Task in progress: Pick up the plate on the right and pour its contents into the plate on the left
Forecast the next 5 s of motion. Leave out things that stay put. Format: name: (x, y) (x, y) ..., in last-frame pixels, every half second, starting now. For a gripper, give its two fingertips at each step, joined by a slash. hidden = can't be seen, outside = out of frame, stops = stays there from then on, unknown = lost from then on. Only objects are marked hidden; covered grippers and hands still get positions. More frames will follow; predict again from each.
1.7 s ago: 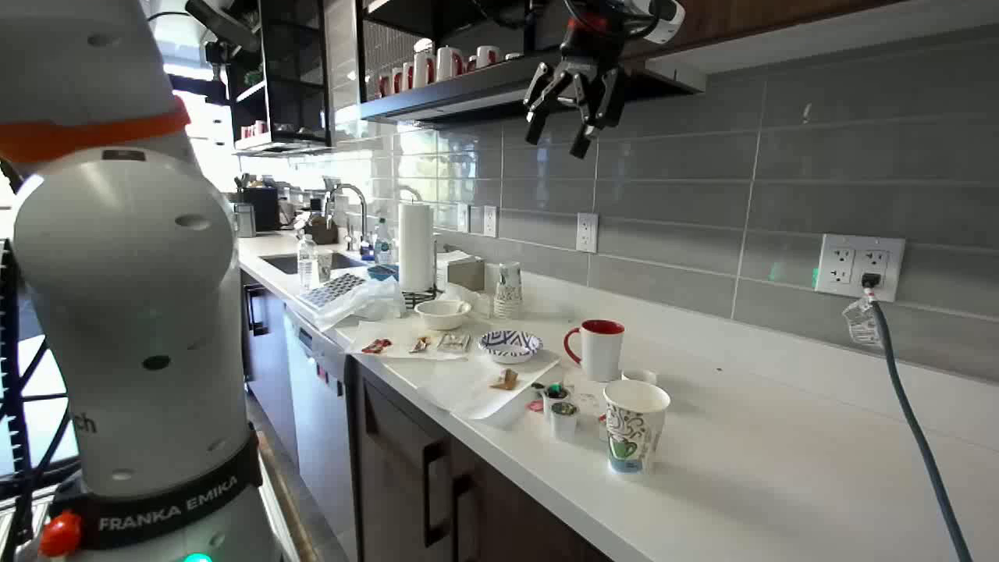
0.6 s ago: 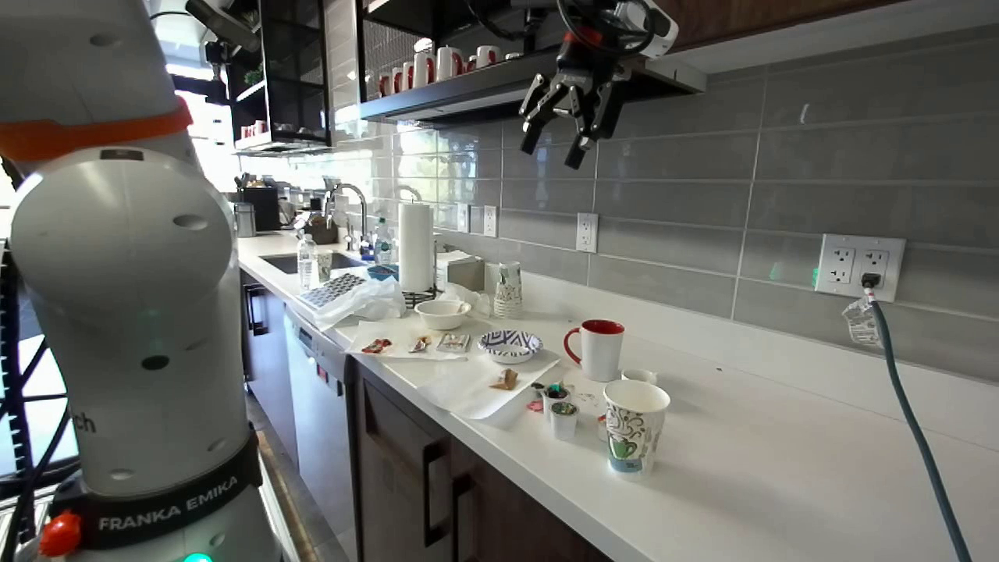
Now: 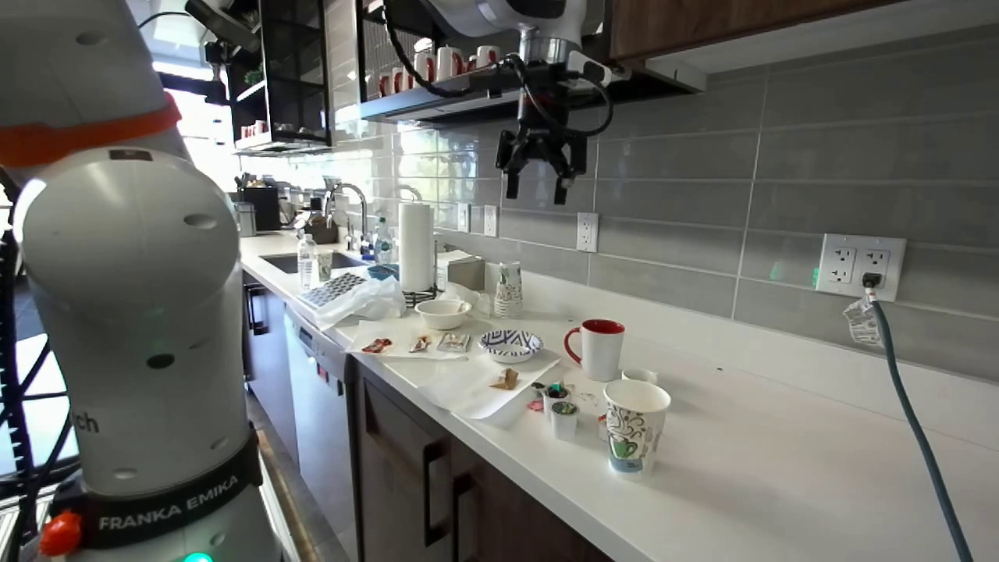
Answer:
gripper: (559, 205)/(514, 200) (558, 237)/(513, 235) (559, 238)/(514, 235) (558, 238)/(513, 235) (558, 238)/(513, 235) (558, 238)/(513, 235) (547, 237)/(505, 235) (513, 261)/(476, 257) (507, 273)/(470, 267) (509, 287)/(474, 280) (524, 299)/(491, 293)

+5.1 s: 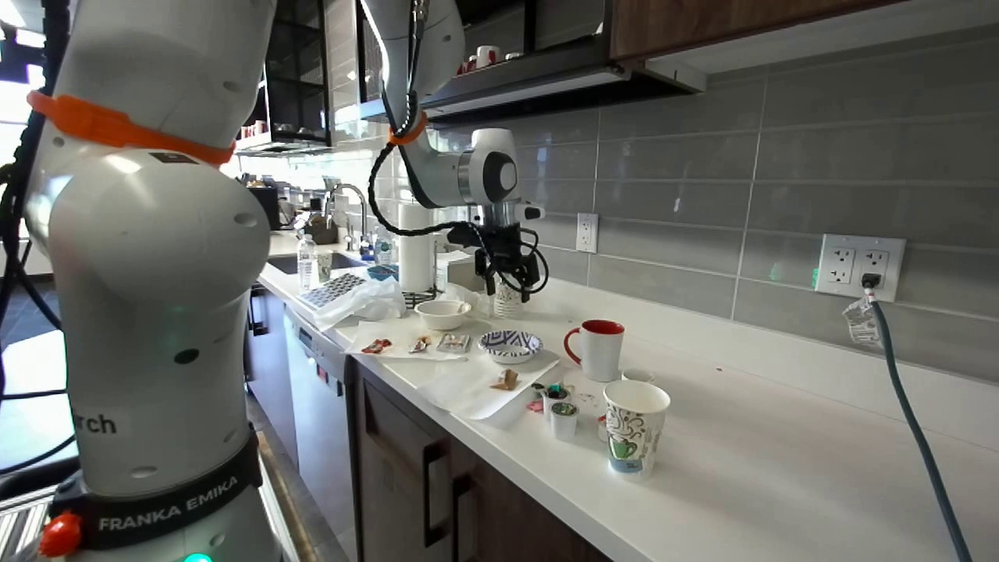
gripper: (526, 300)/(493, 294) (530, 307)/(499, 301) (534, 309)/(504, 302) (541, 321)/(510, 314) (555, 334)/(523, 329) (558, 340)/(525, 336) (555, 344)/(527, 341) (552, 345)/(531, 343) (551, 345)/(534, 343) stops

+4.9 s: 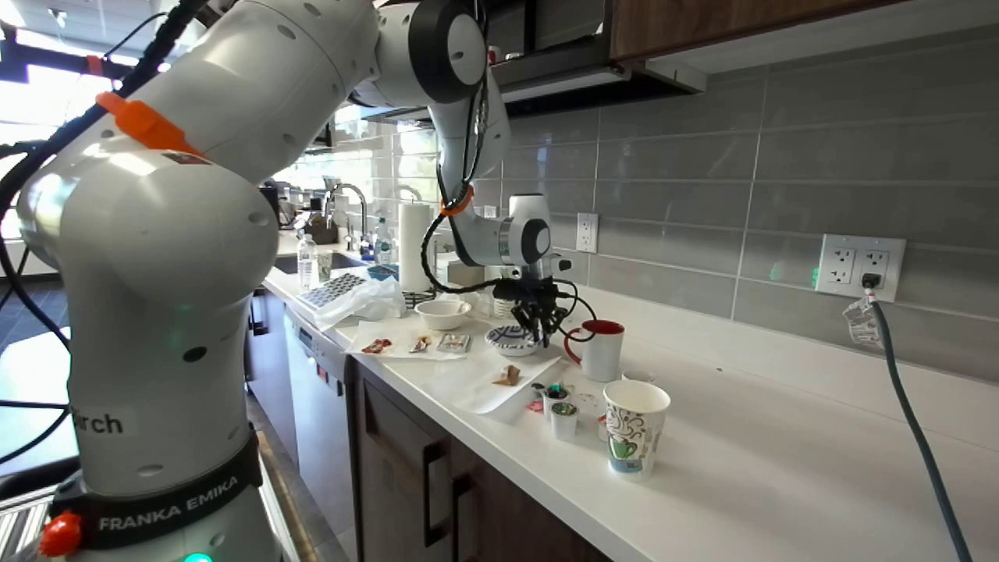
blue and white patterned paper bowl: (515, 340) (518, 337) (516, 336) (514, 334) (510, 330) (500, 317) (488, 295) (473, 277) (463, 269) (458, 265) (456, 262)
gripper: (547, 345)/(539, 344) (546, 339)/(543, 338) (546, 339)/(543, 338) (540, 328)/(537, 328) (536, 329)/(533, 329) (528, 316)/(525, 315) (513, 294)/(510, 293) (499, 273)/(496, 273) (487, 262)/(484, 261) (482, 261)/(479, 261) (481, 255)/(478, 255)

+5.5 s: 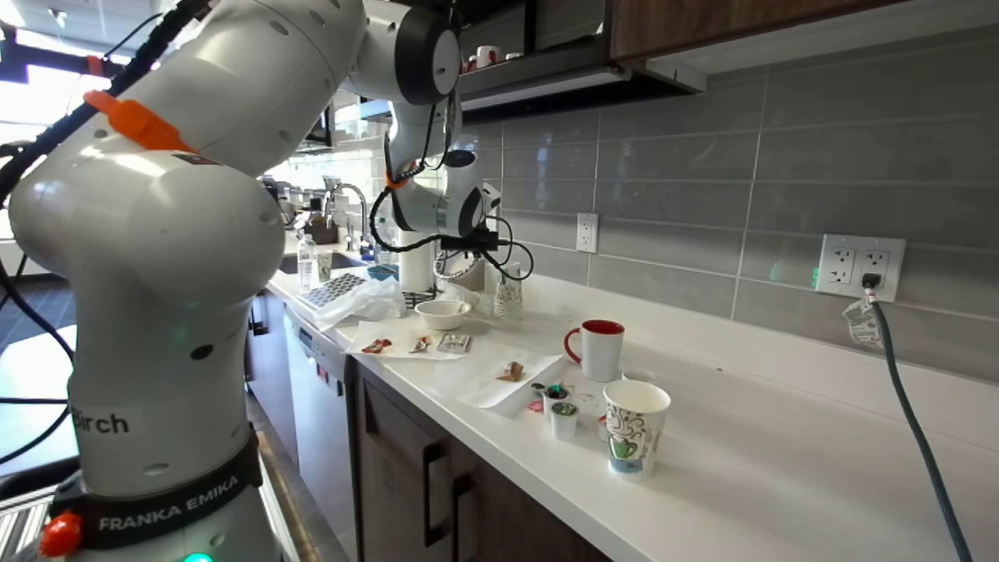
blue and white patterned paper bowl: (456, 262) (457, 256) (456, 250) (455, 246) (454, 243) (453, 241) stops
gripper: (479, 256)/(476, 256) (480, 249)/(477, 249) (479, 241)/(477, 242) (477, 239)/(475, 239) (476, 235)/(473, 235) (473, 230)/(470, 231) (471, 224)/(469, 225) (468, 219)/(465, 220) (465, 215)/(462, 216) stops

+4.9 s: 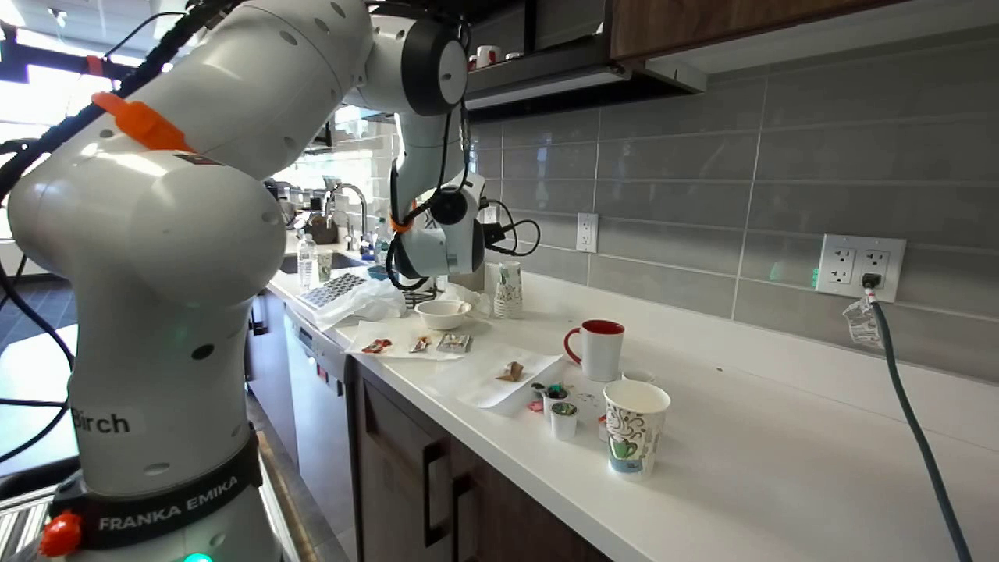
blue and white patterned paper bowl: (451, 234) (453, 231) (453, 228) (453, 226) (454, 227) (457, 228) (461, 231) (465, 231) (467, 232) stops

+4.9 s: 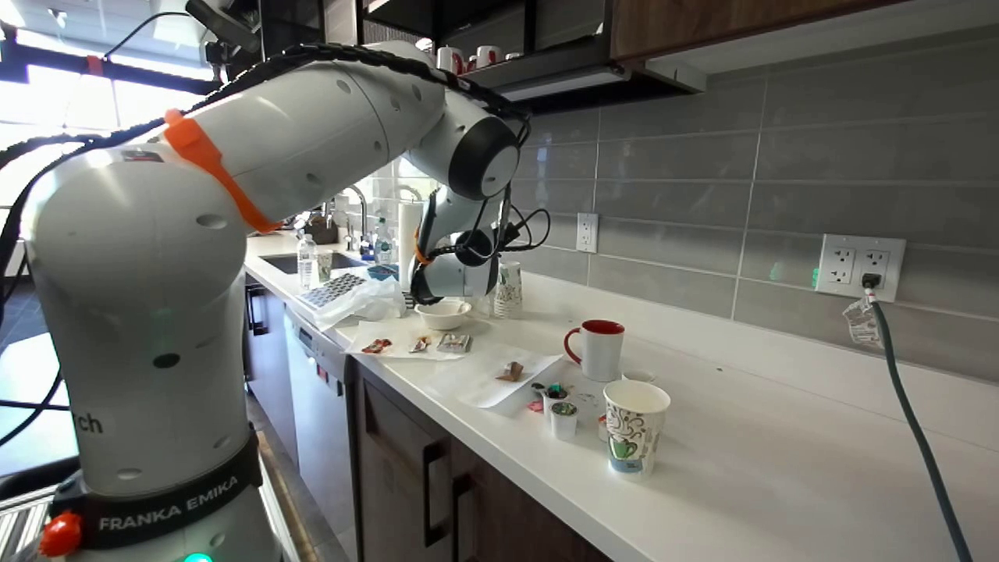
blue and white patterned paper bowl: (470, 234) (476, 242) (476, 245) (473, 249) (469, 255) (464, 259) (458, 263) (459, 266) (466, 271) (468, 281) (457, 283)
gripper: (467, 201)/(464, 202) (484, 208)/(482, 210) (486, 212)/(484, 214) (487, 226)/(485, 227) (486, 235)/(483, 237) (483, 240)/(480, 241) (479, 247)/(476, 249) (479, 249)/(476, 250) (489, 255)/(487, 256) (488, 268)/(485, 270) (482, 270)/(479, 271)

